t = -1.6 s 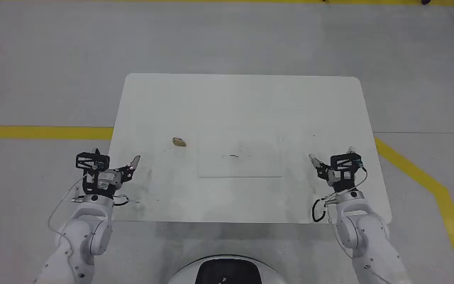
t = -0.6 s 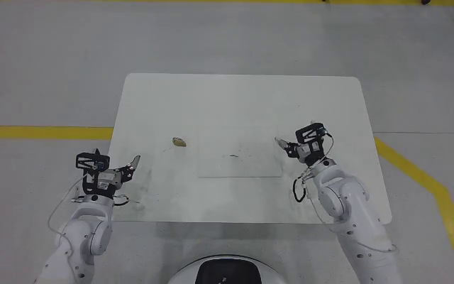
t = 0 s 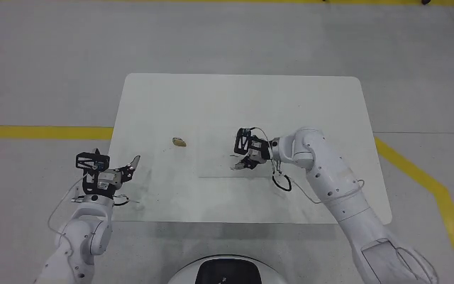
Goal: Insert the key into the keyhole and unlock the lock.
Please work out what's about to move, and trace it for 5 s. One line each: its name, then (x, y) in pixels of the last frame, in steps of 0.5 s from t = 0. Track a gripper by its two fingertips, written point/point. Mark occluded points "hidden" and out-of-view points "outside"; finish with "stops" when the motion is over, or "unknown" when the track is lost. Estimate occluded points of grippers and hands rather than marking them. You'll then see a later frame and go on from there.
small metal key: (234, 155) (240, 147) (247, 138) (250, 132) (247, 129) (234, 135) (217, 143) (209, 150) (206, 153) stops
left gripper: (97, 148)/(139, 155) (97, 148)/(139, 155) (97, 148)/(139, 155) (107, 149)/(147, 157) (145, 150)/(179, 167) (173, 156)/(201, 180) (195, 160)/(212, 178) (199, 158)/(210, 168) (200, 156)/(207, 163) (197, 155)/(203, 160) (194, 153)/(199, 157)
right gripper: (232, 168)/(237, 146) (238, 155)/(242, 140) (245, 142)/(247, 135) (248, 133)/(250, 130) (246, 130)/(248, 126) (233, 136)/(236, 130) (216, 145)/(219, 138) (208, 151)/(210, 144) (205, 154)/(207, 148) (207, 155)/(209, 149) (208, 156)/(211, 150)

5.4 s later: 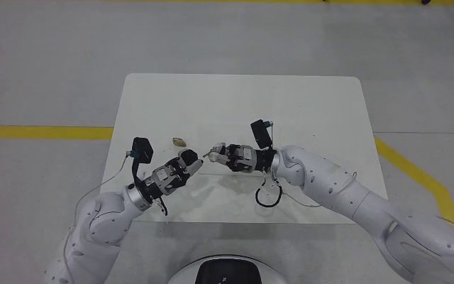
small metal key: (207, 154) (205, 158) (204, 158) (202, 156) (201, 155) (202, 156) (204, 157) (214, 152) (219, 148) stops
left gripper: (194, 153)/(202, 161) (197, 156)/(205, 165) (199, 158)/(203, 162) (194, 156)/(198, 160) (191, 154)/(196, 159) (188, 153)/(197, 161) (186, 151)/(198, 163) (155, 140)/(180, 156) (122, 123)/(159, 137) (145, 126)/(173, 140) (164, 134)/(177, 142)
right gripper: (209, 157)/(211, 151) (206, 159)/(209, 153) (204, 161)/(207, 155) (205, 163)/(207, 151) (206, 163)/(207, 149) (207, 162)/(208, 151) (207, 160)/(210, 152) (216, 154)/(218, 149) (221, 151)/(223, 146) stops

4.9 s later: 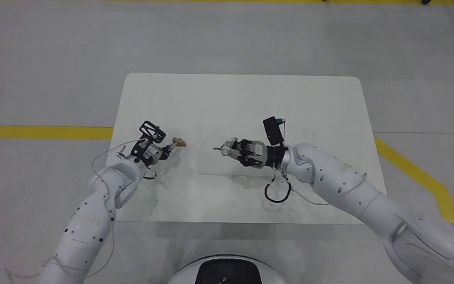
small metal key: (219, 148) (219, 148) (219, 148) (219, 148) (219, 148) (225, 135) (231, 122) (231, 111) (214, 111) (211, 116) (223, 110)
brass padlock: (179, 142) (179, 142) (179, 142) (177, 138) (172, 133) (185, 135) (198, 136) (208, 137) (206, 131) (202, 127) (196, 121)
left gripper: (162, 133)/(177, 143) (171, 136)/(178, 141) (175, 138)/(179, 141) (172, 131)/(176, 135) (167, 128)/(169, 133) (181, 130)/(182, 136) (195, 131)/(196, 140) (206, 132)/(206, 141) (205, 126)/(204, 135) (202, 121)/(201, 130) (197, 114)/(196, 122)
right gripper: (221, 151)/(223, 146) (221, 151)/(223, 146) (221, 151)/(223, 146) (221, 151)/(223, 146) (221, 151)/(223, 146) (226, 138)/(229, 133) (232, 125)/(234, 120) (232, 115)/(235, 110) (216, 115)/(218, 110) (211, 119)/(214, 114) (224, 114)/(228, 109)

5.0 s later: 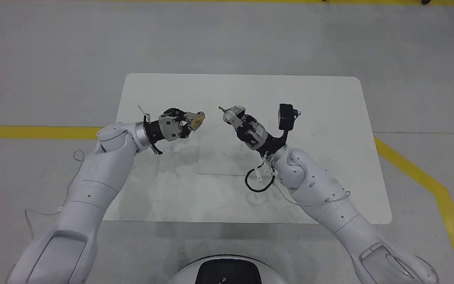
small metal key: (223, 110) (223, 110) (230, 119) (237, 129) (238, 131) (239, 130) (241, 132) stops
brass padlock: (196, 121) (196, 121) (212, 123) (227, 125) (234, 126) (236, 128) stops
left gripper: (197, 114)/(196, 122) (197, 114)/(196, 122) (212, 118)/(211, 126) (227, 121)/(227, 129) (233, 123)/(232, 131) (235, 125)/(234, 132) (235, 124)/(235, 133) stops
right gripper: (224, 114)/(228, 109) (224, 114)/(228, 109) (231, 123)/(232, 119) (238, 132)/(237, 129) (239, 134)/(237, 131) (240, 134)/(238, 130) (242, 135)/(240, 132) stops

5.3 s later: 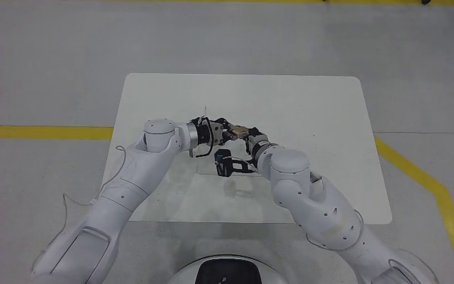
small metal key: (240, 135) (239, 134) (239, 130) (239, 124) (239, 126) (240, 134) (236, 133) (232, 126) (232, 123) (232, 120) (231, 118)
brass padlock: (238, 131) (237, 130) (236, 126) (234, 118) (233, 117) (234, 124) (231, 124) (227, 119) (226, 117) (226, 114) (224, 112)
left gripper: (236, 127)/(236, 136) (236, 126)/(236, 135) (235, 122)/(235, 130) (233, 113)/(232, 121) (233, 110)/(231, 117) (234, 115)/(233, 122) (231, 116)/(229, 123) (226, 112)/(225, 119) (225, 110)/(223, 117) (224, 108)/(223, 115) (223, 105)/(222, 112)
right gripper: (241, 138)/(239, 135) (241, 140)/(237, 132) (242, 142)/(238, 127) (244, 142)/(242, 130) (244, 144)/(242, 139) (240, 146)/(238, 143) (236, 155)/(236, 136) (233, 157)/(240, 119) (231, 139)/(236, 118) (231, 125)/(233, 119) (235, 119)/(236, 115)

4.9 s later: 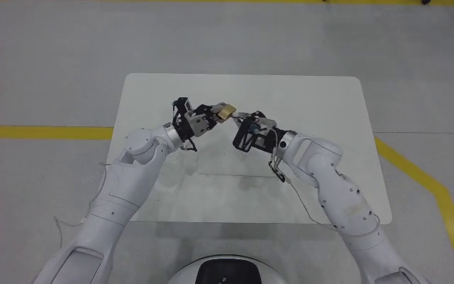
small metal key: (232, 117) (228, 123) (228, 119) (228, 119) (227, 117) (233, 114) (238, 114) (231, 118) (226, 149) (225, 157) (225, 158)
brass padlock: (225, 111) (223, 114) (223, 110) (224, 111) (222, 109) (225, 108) (227, 110) (222, 111) (221, 141) (221, 149) (221, 149)
left gripper: (223, 105)/(222, 112) (222, 106)/(221, 113) (221, 103)/(220, 109) (222, 103)/(221, 110) (221, 102)/(219, 108) (222, 102)/(221, 109) (223, 104)/(223, 111) (219, 104)/(219, 110) (219, 133)/(219, 139) (197, 129)/(202, 129) (167, 114)/(180, 108)
right gripper: (233, 119)/(234, 115) (243, 121)/(243, 116) (230, 131)/(233, 121) (225, 127)/(229, 118) (224, 122)/(227, 114) (232, 116)/(234, 112) (238, 117)/(241, 110) (238, 123)/(250, 104) (236, 132)/(260, 97) (241, 131)/(269, 94) (248, 126)/(279, 91)

